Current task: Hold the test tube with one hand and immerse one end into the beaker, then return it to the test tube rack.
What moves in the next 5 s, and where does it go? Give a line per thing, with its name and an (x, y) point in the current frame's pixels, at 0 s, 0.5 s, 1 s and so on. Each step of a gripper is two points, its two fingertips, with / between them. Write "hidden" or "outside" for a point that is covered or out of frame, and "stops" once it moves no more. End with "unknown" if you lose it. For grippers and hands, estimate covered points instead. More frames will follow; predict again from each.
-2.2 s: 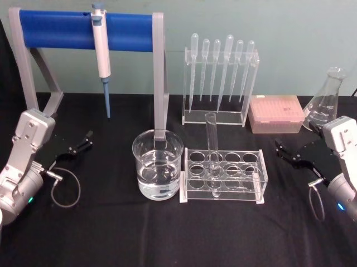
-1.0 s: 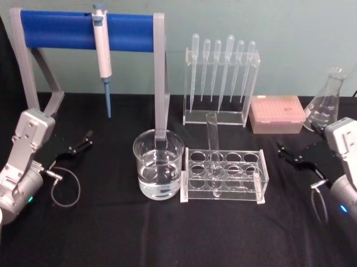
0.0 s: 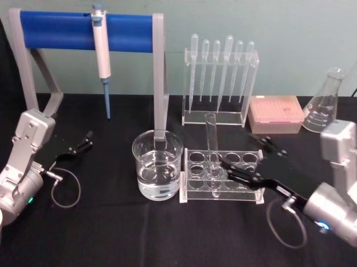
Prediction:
glass test tube: (213, 155) (213, 155) (213, 155) (213, 153) (218, 140) (222, 124) (223, 119) stops
robot's right gripper: (224, 164)/(251, 141) (199, 156)/(225, 132) (199, 147)/(215, 133) (205, 145)/(211, 140) (213, 131)/(219, 126) (219, 113)/(226, 108) (219, 109)/(226, 104) stops

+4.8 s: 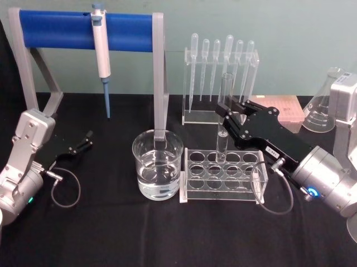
glass test tube: (224, 118) (224, 118) (223, 116) (193, 118) (163, 120) (153, 129) (156, 138) stops
robot's right gripper: (219, 109)/(226, 104) (219, 109)/(226, 104) (219, 107)/(226, 102) (173, 94)/(180, 88) (143, 101)/(150, 95) (147, 122)/(154, 116) (149, 130)/(156, 125) stops

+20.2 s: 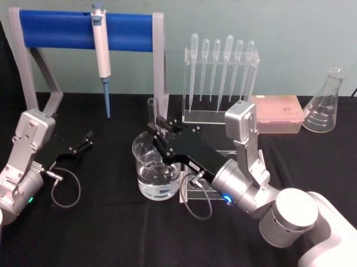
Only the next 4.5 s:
glass test tube: (157, 139) (162, 101) (197, 100) (223, 123) (224, 134) (221, 144) (219, 152) (216, 158) (214, 156) (214, 155)
robot's right gripper: (150, 129)/(157, 124) (156, 92)/(164, 85) (198, 91)/(206, 84) (219, 116)/(227, 111) (219, 126)/(227, 121) (217, 135)/(224, 130) (213, 144)/(220, 139) (212, 149)/(220, 143) (214, 166)/(235, 153) (268, 168)/(302, 154)

